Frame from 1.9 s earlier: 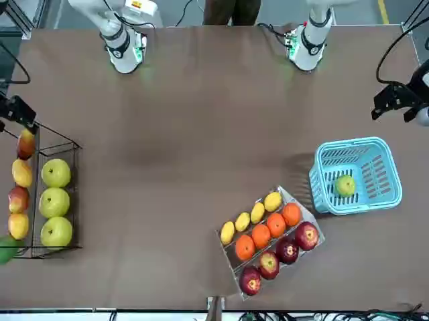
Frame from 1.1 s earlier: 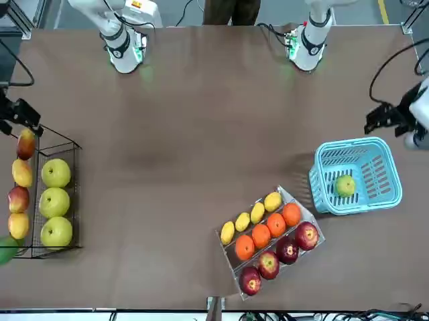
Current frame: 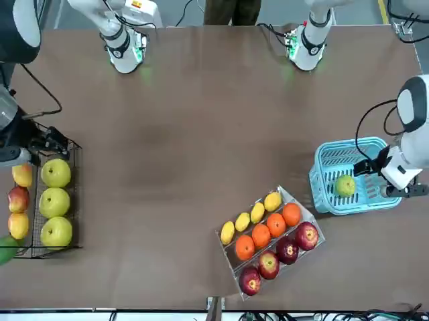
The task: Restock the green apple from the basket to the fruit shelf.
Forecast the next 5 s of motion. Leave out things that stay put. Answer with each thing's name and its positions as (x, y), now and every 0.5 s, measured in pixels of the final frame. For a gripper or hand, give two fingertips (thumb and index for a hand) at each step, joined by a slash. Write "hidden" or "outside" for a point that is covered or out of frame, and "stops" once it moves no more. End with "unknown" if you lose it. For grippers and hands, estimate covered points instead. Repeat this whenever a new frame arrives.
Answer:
green apple: (345, 186) (345, 186) (345, 186) (345, 186) (345, 186) (345, 186) (345, 186) (345, 186) (346, 187) (354, 185) (360, 169)
left gripper: (68, 158)/(39, 162) (91, 158)/(70, 183) (110, 150)/(103, 185) (128, 147)/(125, 182) (145, 145)/(145, 181) (152, 142)/(153, 178) (160, 139)/(162, 174) (162, 138)/(164, 173) (165, 136)/(167, 170) stops
right gripper: (355, 174)/(374, 171) (348, 175)/(362, 172) (341, 179)/(353, 175) (342, 184)/(350, 176) (343, 185)/(349, 176) (343, 186)/(349, 176) (342, 187)/(349, 177) (339, 187)/(347, 177) (337, 187)/(346, 178) (344, 186)/(354, 176) (350, 170)/(358, 161)

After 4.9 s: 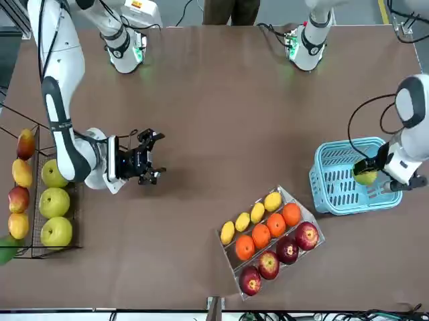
green apple: (365, 173) (340, 156) (293, 150) (245, 144) (213, 139) (205, 137) (198, 137) (194, 139) (190, 138) (162, 144) (139, 159)
left gripper: (164, 136)/(166, 170) (164, 134)/(166, 168) (173, 131)/(175, 164) (182, 128)/(185, 160) (188, 126)/(192, 157) (190, 126)/(194, 157) (192, 125)/(196, 156) (193, 123)/(198, 153) (189, 124)/(194, 153) (163, 129)/(167, 160) (142, 143)/(142, 175)
right gripper: (354, 173)/(363, 164) (332, 159)/(340, 149) (285, 152)/(292, 143) (238, 146)/(244, 136) (206, 141)/(212, 131) (198, 139)/(204, 129) (190, 139)/(196, 129) (186, 142)/(192, 131) (189, 144)/(192, 133) (215, 151)/(215, 140) (272, 161)/(271, 153)

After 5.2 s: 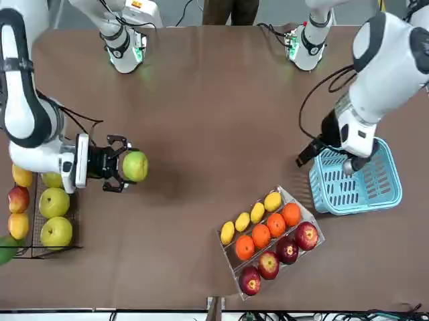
green apple: (135, 166) (93, 169) (45, 162) (7, 138) hidden hidden hidden hidden hidden hidden hidden
left gripper: (138, 150)/(135, 183) (101, 155)/(88, 184) (58, 151)/(32, 171) (13, 130)/(5, 143) outside outside outside outside outside outside outside
right gripper: (299, 166)/(298, 159) (329, 144)/(332, 135) (349, 126)/(377, 124) (352, 121)/(382, 121) (355, 121)/(386, 121) (358, 121)/(389, 122) (360, 122)/(391, 122) (362, 122)/(393, 123) stops
human hand on the right: outside outside outside outside outside outside outside outside outside (247, 5)/(250, 7) (240, 15)/(241, 19)

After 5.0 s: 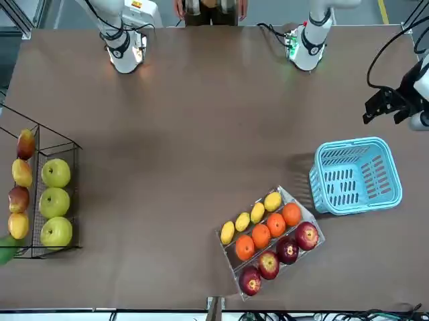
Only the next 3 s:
left gripper: outside outside (44, 173)/(32, 170) (48, 153)/(31, 150) (43, 133)/(16, 132) (40, 129)/(8, 131) (44, 136)/(11, 138)
human hand on the left: (182, 15)/(181, 19) (182, 14)/(179, 18) (177, 10)/(174, 14) (175, 6)/(173, 10) (177, 3)/(174, 7) (189, 3)/(186, 6) (207, 3)/(204, 5)
human hand on the right: (240, 15)/(241, 19) (238, 9)/(239, 14) (234, 10)/(235, 14) (227, 10)/(229, 14) (231, 5)/(232, 8) (232, 5)/(234, 8) (227, 9)/(229, 13)

